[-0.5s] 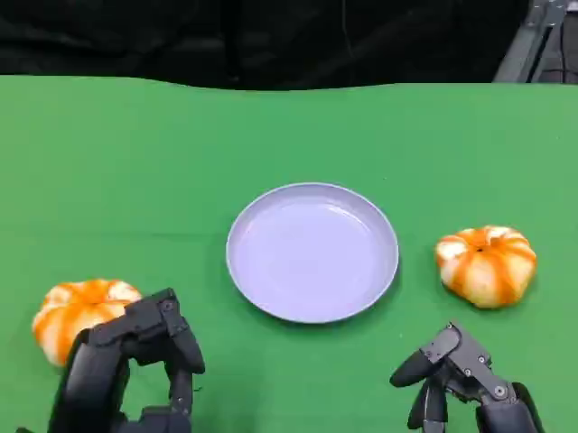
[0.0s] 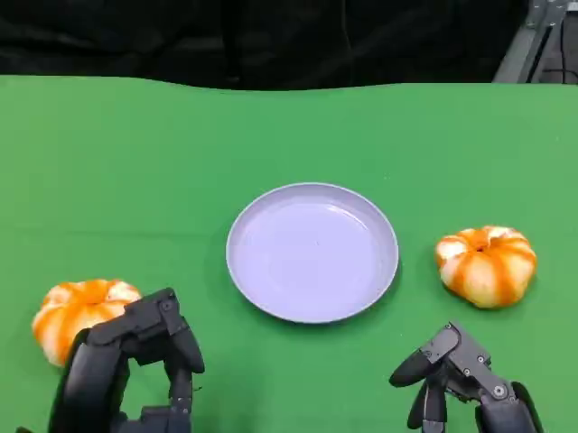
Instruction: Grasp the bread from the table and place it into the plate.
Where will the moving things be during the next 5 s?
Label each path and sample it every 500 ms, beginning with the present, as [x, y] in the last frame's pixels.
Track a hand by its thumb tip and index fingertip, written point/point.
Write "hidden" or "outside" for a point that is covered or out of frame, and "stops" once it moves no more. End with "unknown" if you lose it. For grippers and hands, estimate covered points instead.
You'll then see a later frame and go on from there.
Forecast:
orange striped bread: [88, 323] [88, 323] [88, 323] [87, 321] [90, 304] [138, 254] [238, 226] [302, 226] [313, 262] [316, 270] [319, 277]
left robot hand: [179, 364]/[200, 370] [162, 364]/[179, 321] [145, 364]/[157, 273] [116, 357]/[126, 266] [104, 336]/[117, 269] [140, 289]/[167, 231] [237, 261]/[267, 207] [301, 251]/[338, 193] [295, 281]/[339, 216] [254, 295]/[290, 248] [213, 310]/[242, 280]
right robot hand: [433, 382]/[393, 382] [431, 382]/[389, 382] [428, 381]/[386, 382] [426, 381]/[383, 382] [427, 380]/[384, 381] [425, 379]/[382, 380] [420, 386]/[376, 388] [415, 389]/[370, 392] stops

